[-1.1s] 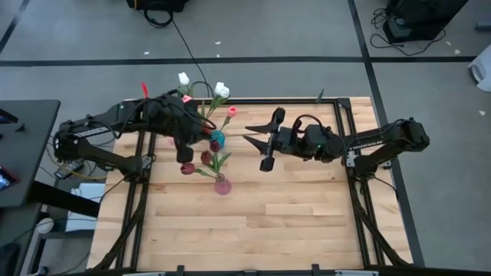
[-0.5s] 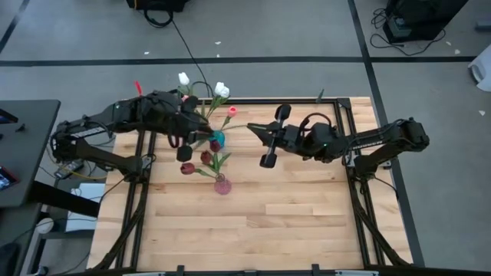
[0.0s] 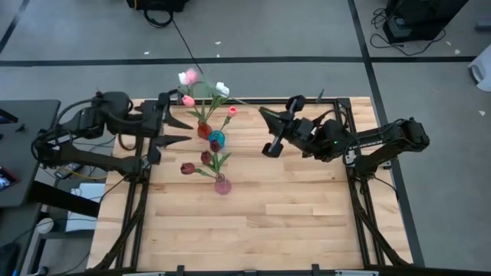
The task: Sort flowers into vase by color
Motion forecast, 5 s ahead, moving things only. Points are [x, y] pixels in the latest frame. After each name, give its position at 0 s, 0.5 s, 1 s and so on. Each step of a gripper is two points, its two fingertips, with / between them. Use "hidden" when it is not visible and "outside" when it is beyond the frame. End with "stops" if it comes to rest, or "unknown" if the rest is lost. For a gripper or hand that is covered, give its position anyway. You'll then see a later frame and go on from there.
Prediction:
large pink tulip: [224, 94] [216, 105] [210, 114] [206, 115] [203, 115] [189, 113] [169, 112] [172, 116] [184, 119] [194, 120] [198, 123]
robot's left gripper: [194, 127]/[192, 136] [206, 128]/[205, 137] [215, 125]/[214, 135] [221, 122]/[220, 131] [219, 122]/[218, 128] [209, 122]/[209, 122] [184, 118]/[184, 118] [195, 132]/[195, 132] [201, 128]/[201, 128] [206, 131]/[206, 132] [212, 133]/[213, 136]
robot's right gripper: [260, 110]/[260, 110] [268, 118]/[268, 118] [260, 125]/[260, 125] [257, 134]/[257, 134] [252, 136]/[252, 135] [239, 136]/[243, 124] [250, 149]/[254, 137] [262, 148]/[267, 137] stops

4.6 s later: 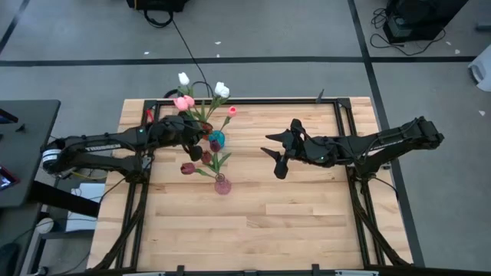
robot's left gripper: [208, 132]/[208, 132] [213, 133]/[214, 138] [203, 131]/[206, 143] [191, 131]/[194, 142] [184, 131]/[186, 141] [190, 133]/[192, 143] stops
robot's right gripper: [262, 148]/[266, 137] [261, 151]/[265, 139] [263, 150]/[266, 139] [274, 144]/[278, 133] [295, 137]/[298, 129] [304, 136]/[306, 129] [308, 134]/[309, 128] stops

